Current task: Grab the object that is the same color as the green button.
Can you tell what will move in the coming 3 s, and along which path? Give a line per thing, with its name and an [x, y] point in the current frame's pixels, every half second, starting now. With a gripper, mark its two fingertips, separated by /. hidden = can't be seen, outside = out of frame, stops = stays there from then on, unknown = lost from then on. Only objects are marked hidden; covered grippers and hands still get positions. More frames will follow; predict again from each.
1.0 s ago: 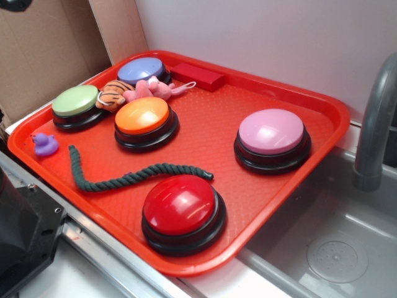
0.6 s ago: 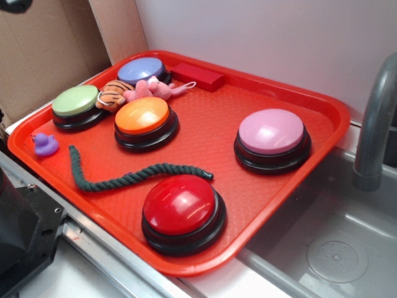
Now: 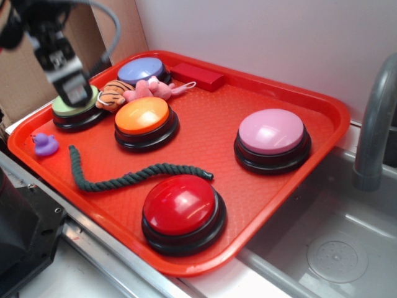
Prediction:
dark green rope: [130, 178] [130, 178] [130, 178] [129, 178] [128, 178] [123, 147] [117, 115]
robot's right gripper: [71, 72]/[87, 94] [101, 124]/[118, 151] [110, 157]/[126, 187] [115, 171]/[132, 201] [122, 181]/[131, 196] [110, 172]/[117, 179] [110, 101]/[120, 106]

